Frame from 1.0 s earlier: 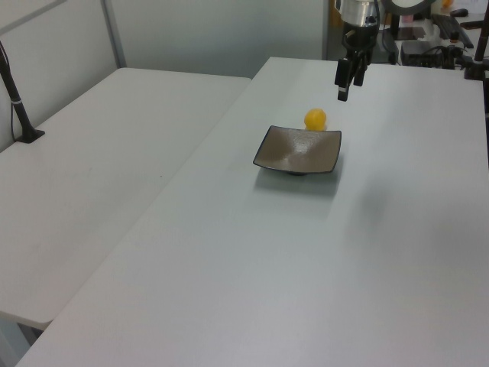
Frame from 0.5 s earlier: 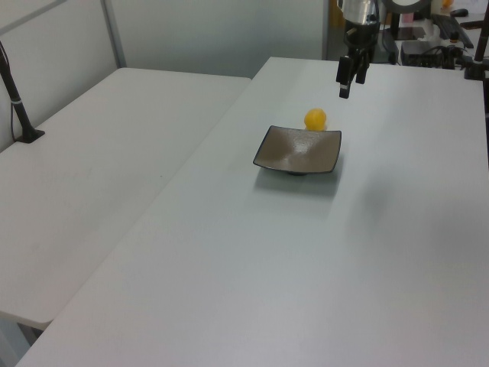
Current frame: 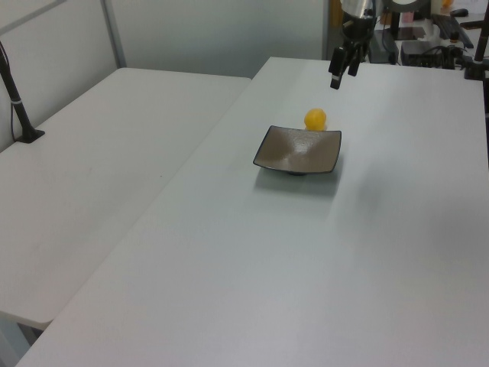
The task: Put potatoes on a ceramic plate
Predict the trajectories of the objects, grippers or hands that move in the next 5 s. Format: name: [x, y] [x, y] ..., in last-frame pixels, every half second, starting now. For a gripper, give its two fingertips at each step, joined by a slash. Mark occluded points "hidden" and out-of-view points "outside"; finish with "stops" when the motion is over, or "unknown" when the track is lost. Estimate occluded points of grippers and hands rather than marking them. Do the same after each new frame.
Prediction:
yellow potato: [315, 120] [315, 120] [315, 120] [315, 120] [315, 120] [315, 120] [316, 119] [314, 107] [304, 94] [296, 106] [298, 129]
gripper: [352, 77]/[336, 89] [339, 80]/[321, 90] [331, 93]/[311, 102] [330, 104]/[305, 107] [331, 112]/[305, 113] [331, 117]/[306, 119] [327, 122]/[309, 124] [324, 113]/[306, 114] [313, 96]/[296, 96] [307, 111]/[289, 113] [311, 125]/[286, 130]

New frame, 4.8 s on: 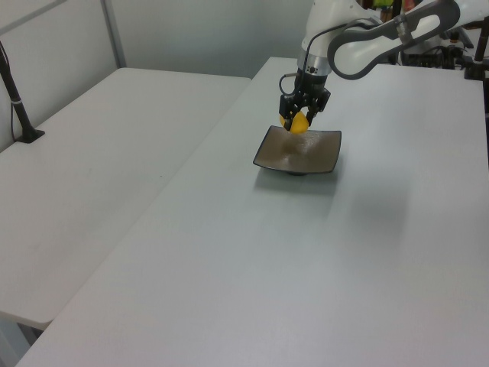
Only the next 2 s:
yellow potato: [295, 122] [303, 142] [307, 152] stops
gripper: [307, 125]/[288, 129] [314, 124]/[288, 130] [339, 107]/[322, 122] [365, 91]/[356, 108] [371, 87]/[361, 101]

